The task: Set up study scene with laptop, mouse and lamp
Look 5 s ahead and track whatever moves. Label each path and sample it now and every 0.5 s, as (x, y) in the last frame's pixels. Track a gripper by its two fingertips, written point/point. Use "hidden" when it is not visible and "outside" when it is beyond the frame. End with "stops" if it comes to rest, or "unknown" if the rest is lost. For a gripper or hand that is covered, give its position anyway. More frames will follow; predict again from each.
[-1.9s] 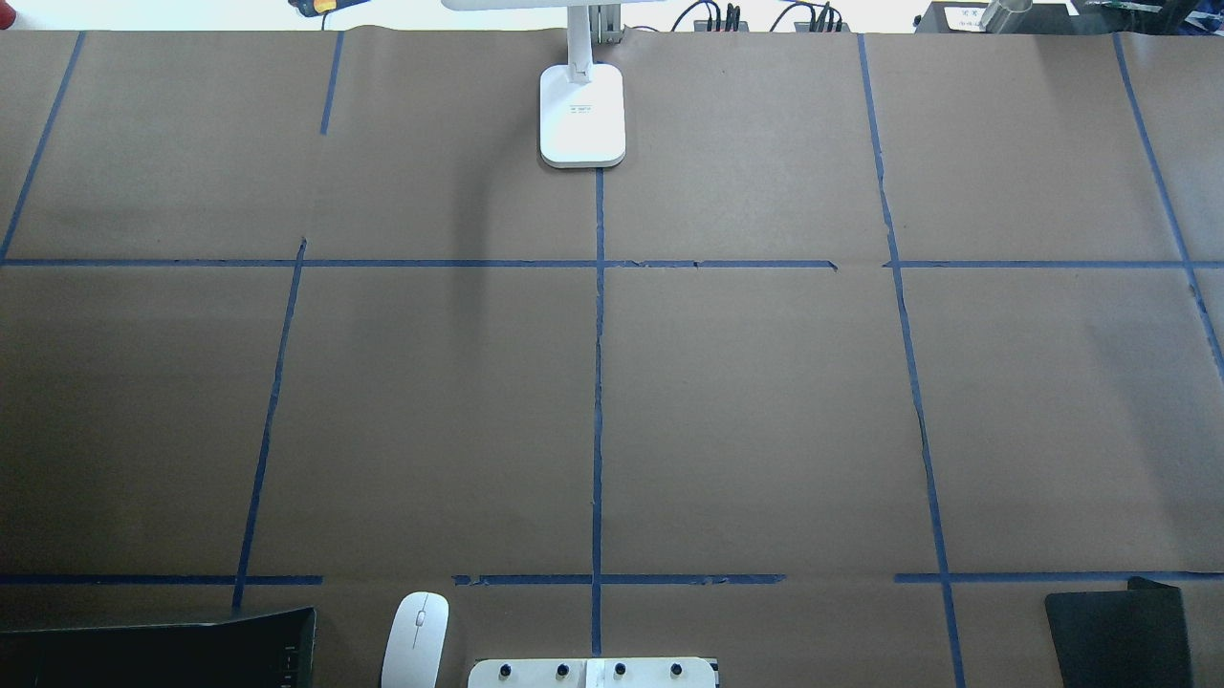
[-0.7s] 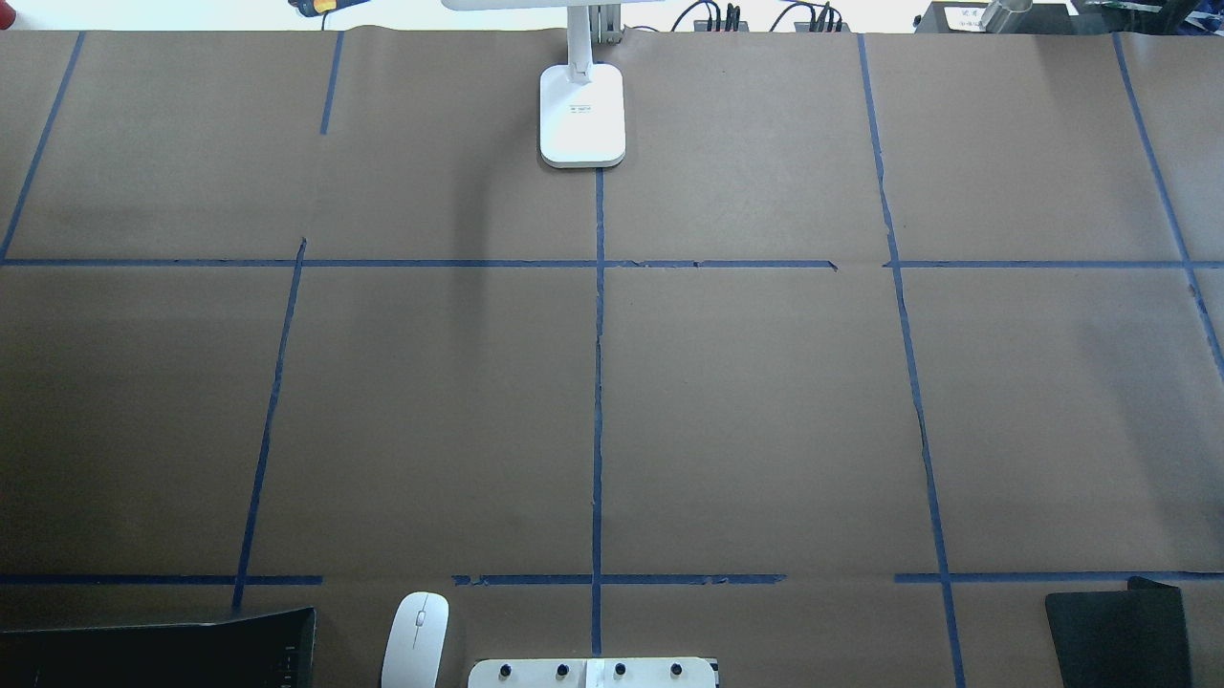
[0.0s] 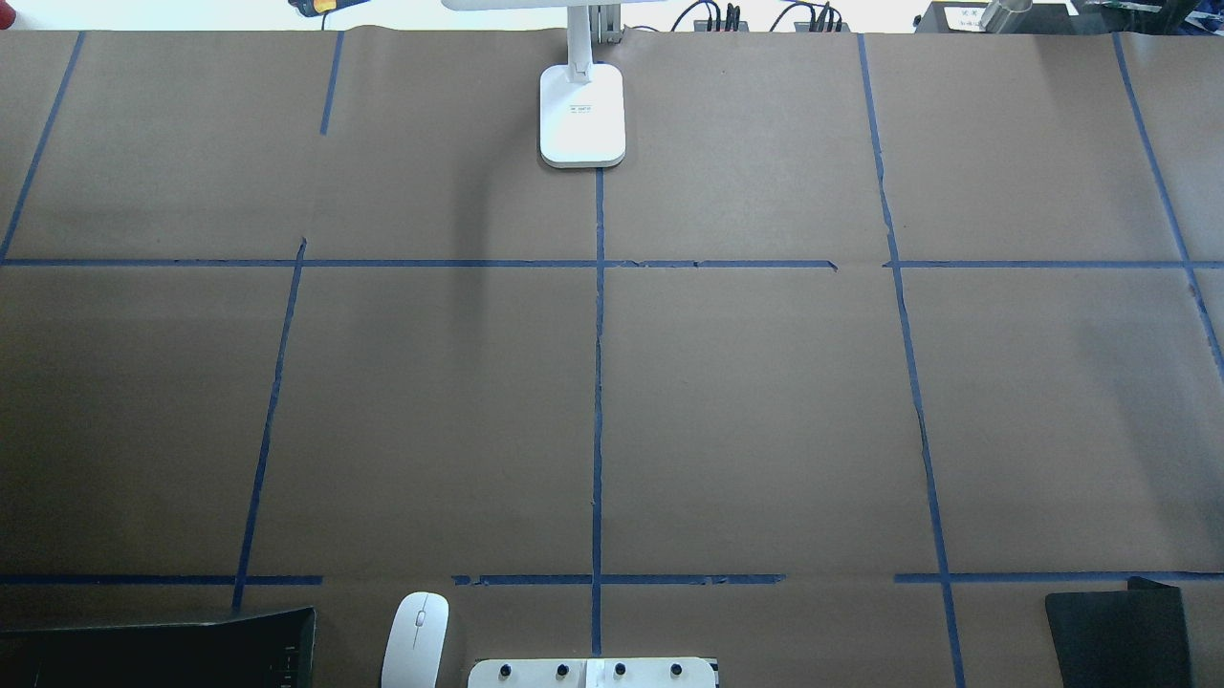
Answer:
grey laptop: (153, 659) (153, 659) (153, 659) (153, 659) (153, 659) (153, 659) (153, 659) (155, 653) (162, 629) (190, 561) (234, 461)
robot's left gripper: outside outside (38, 307)/(52, 380) (62, 441)/(40, 541) (48, 543)/(4, 652) (64, 568)/(22, 674) (72, 577)/(33, 679) (78, 579)/(43, 672) (87, 582)/(83, 593) (62, 440)/(61, 446) (109, 353)/(107, 359)

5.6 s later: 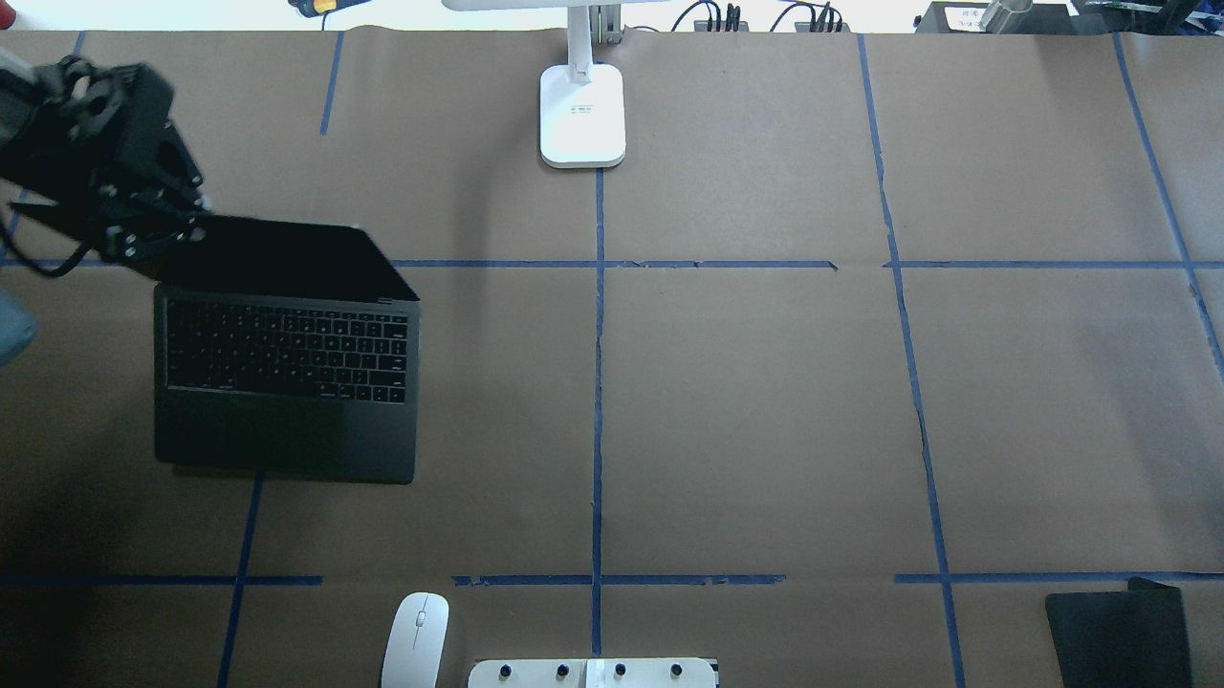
grey laptop: (283, 350) (344, 313) (406, 277) (467, 240) stops
robot's left gripper: (228, 235)/(226, 240) (322, 145)/(321, 150) (415, 124)/(414, 128) (468, 142)/(468, 146) (470, 135)/(471, 149) (432, 68)/(437, 133) (315, 64)/(325, 129) (179, 127)/(210, 177) (41, 208)/(101, 231) outside/(51, 263) outside/(46, 261)

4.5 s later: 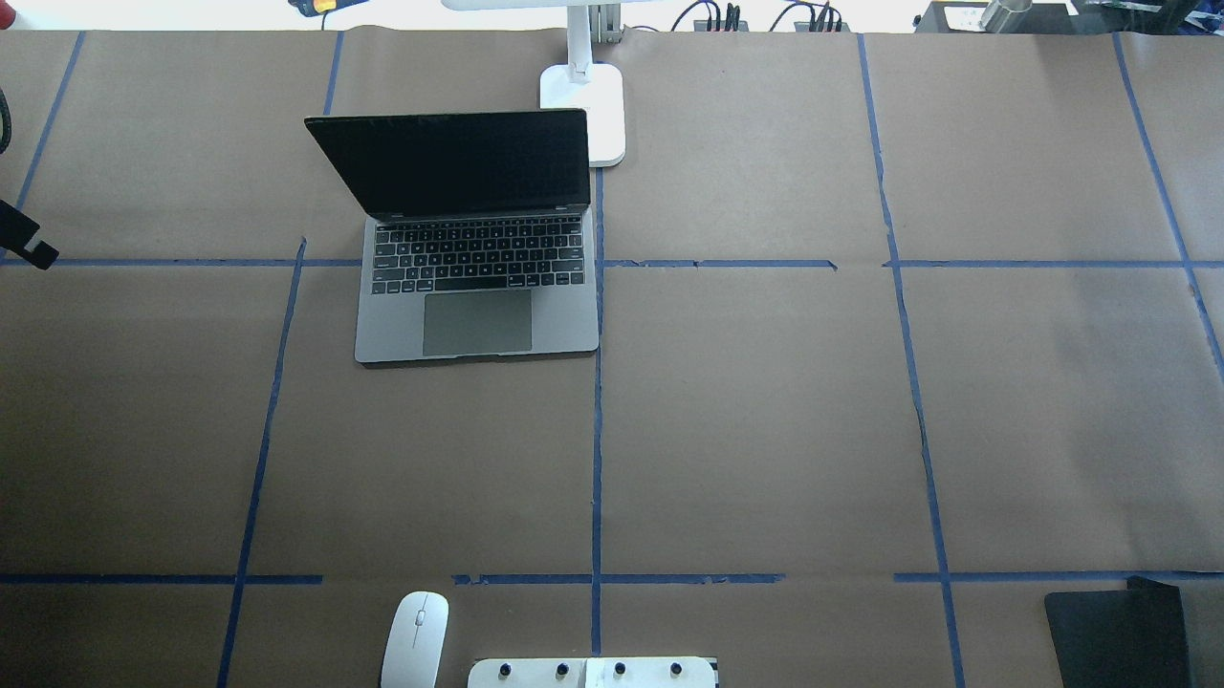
black mouse pad: (1121, 642) (1121, 642) (1121, 642) (1121, 642) (1121, 642) (1121, 642) (1118, 643) (1112, 643) (1067, 620) (986, 546) (894, 441)
robot's right gripper: outside outside (1170, 560)/outside (1185, 606)/outside (1164, 621)/outside (1152, 635)/(1211, 637) (1147, 638)/(1182, 639) (1158, 633)/(1159, 633) (1120, 600)/(1120, 601) (1044, 525)/(1045, 525) (936, 413)/(937, 414)

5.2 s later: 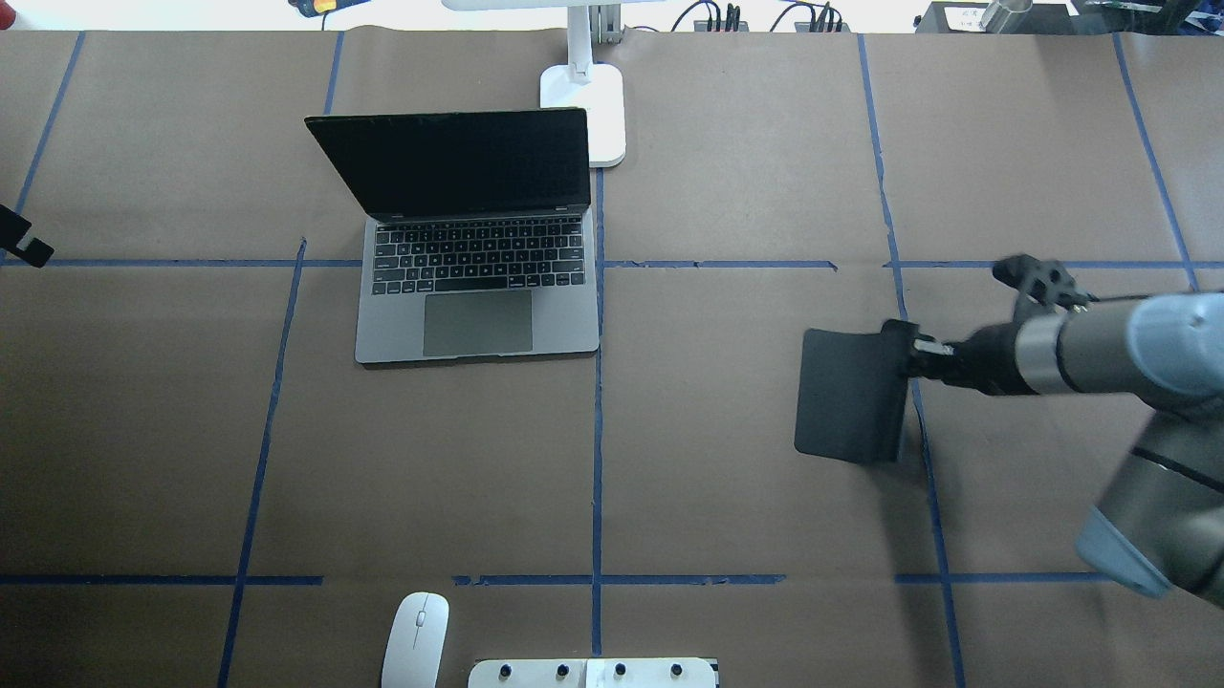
black mouse pad: (853, 394) (794, 354) (736, 314) (677, 275) stops
robot's left gripper: outside/(44, 259) outside/(45, 259) outside/(46, 259) outside/(50, 257) outside/(62, 252) (70, 281)/(143, 303) (180, 373)/(261, 392) (294, 514)/(377, 532) (329, 623)/(413, 638) (340, 660)/(422, 675) (364, 668)/(446, 679)
robot's right gripper: (896, 367)/(897, 368) (783, 281)/(784, 281) (726, 244)/(726, 244) (717, 245)/(728, 248) (772, 224)/(834, 231) (933, 209)/(1005, 195) (1185, 256)/outside outside stops

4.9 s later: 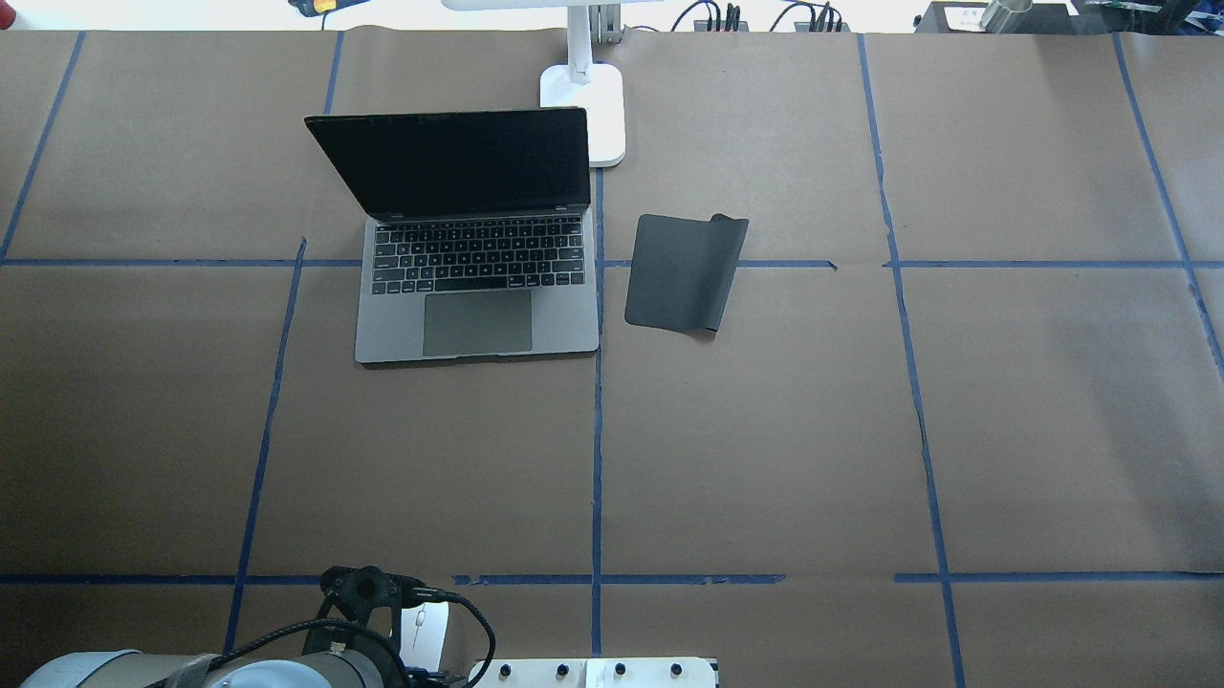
white mouse: (415, 644) (415, 644) (415, 644) (415, 643) (417, 640) (421, 613) (464, 540) (549, 462) (647, 371) (718, 296) (718, 264)
robot's left gripper: (359, 667)/(441, 680) (370, 665)/(451, 675) (368, 661)/(448, 671) (376, 660)/(454, 670) (395, 650)/(447, 656) (398, 619)/(451, 623) (437, 549)/(492, 555) (521, 474)/(576, 478) (626, 380)/(680, 383) (696, 306)/(745, 305) (701, 269)/(746, 267)

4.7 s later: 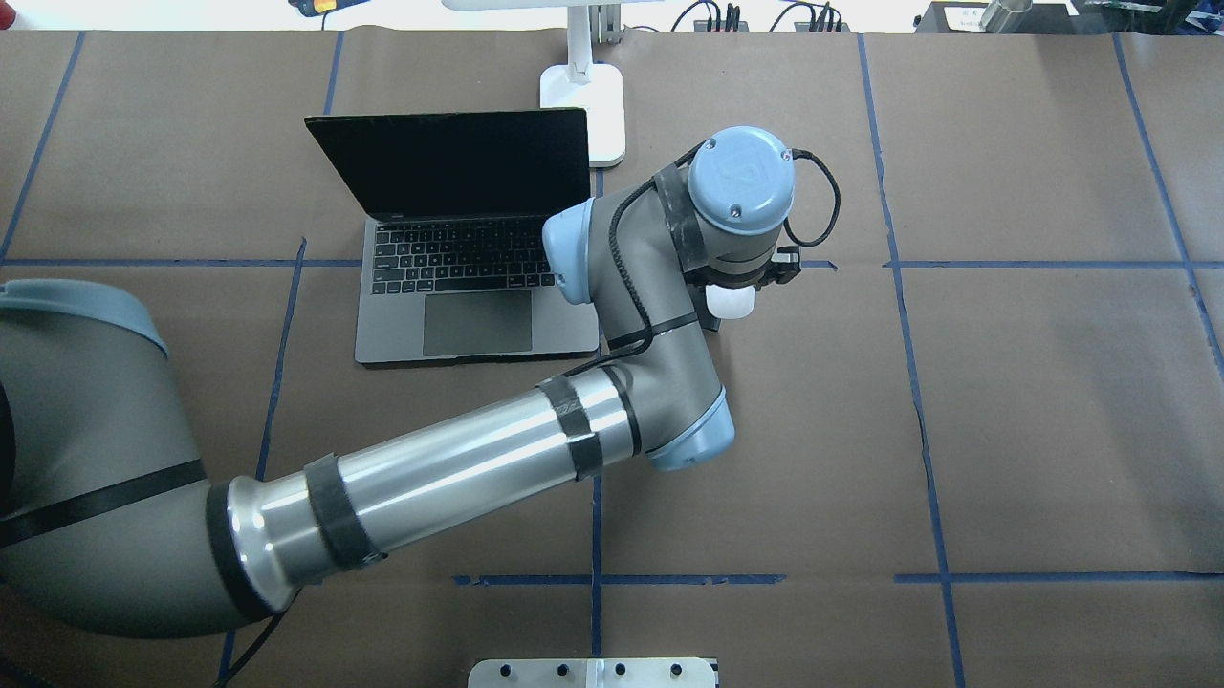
white mouse: (729, 275) (710, 256) stops
robot's left gripper: (706, 284)/(753, 283) (690, 264)/(734, 262) (681, 263)/(731, 260) (681, 259)/(748, 256) (682, 244)/(752, 239) (627, 247)/(696, 244) (504, 269)/(576, 280) (343, 271)/(413, 298) (110, 217)/(174, 256) outside outside

